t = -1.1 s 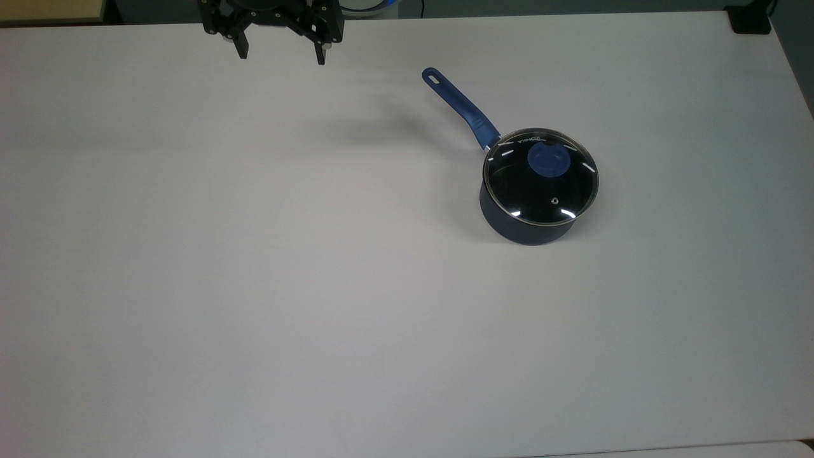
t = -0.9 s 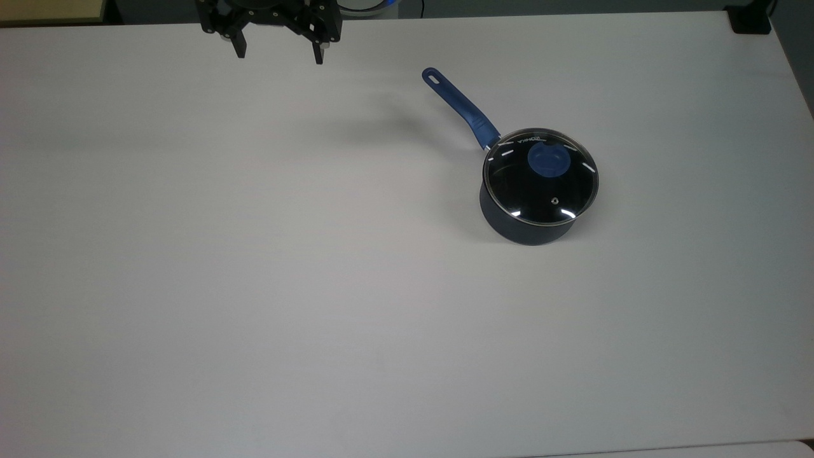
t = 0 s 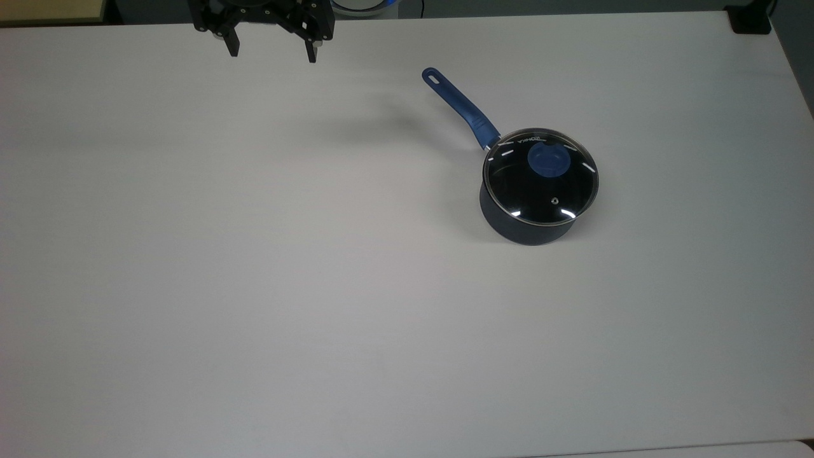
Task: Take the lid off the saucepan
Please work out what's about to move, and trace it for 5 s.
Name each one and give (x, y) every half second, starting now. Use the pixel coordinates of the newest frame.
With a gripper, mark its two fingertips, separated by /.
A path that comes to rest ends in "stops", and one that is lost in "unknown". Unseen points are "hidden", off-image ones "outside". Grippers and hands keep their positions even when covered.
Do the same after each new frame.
glass lid with blue knob: (541, 177) (541, 177) (541, 177) (541, 177) (541, 177) (541, 177) (541, 177) (540, 177) (540, 177) (538, 172) (467, 159)
gripper: (239, 51)/(310, 56) (235, 52)/(306, 54) (234, 50)/(306, 51) (331, 74)/(400, 62) (450, 118)/(517, 110) (510, 142)/(571, 140) (519, 156)/(578, 155) (522, 160)/(572, 159) (528, 161)/(569, 160) (529, 156)/(573, 156) (450, 135)/(496, 136)

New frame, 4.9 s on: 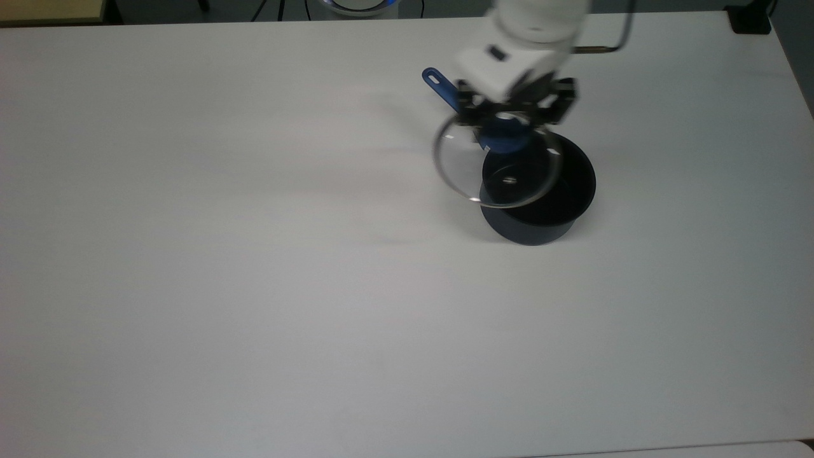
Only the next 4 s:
glass lid with blue knob: (497, 156) (323, 170) (256, 191) (258, 216) (263, 229) stops
gripper: (478, 136)/(523, 136) (302, 147)/(347, 150) (229, 167)/(273, 172) (237, 197)/(277, 202) (245, 212)/(284, 217) (245, 213)/(284, 217) (243, 211)/(284, 216) (233, 208)/(288, 214) (211, 133)/(275, 140)

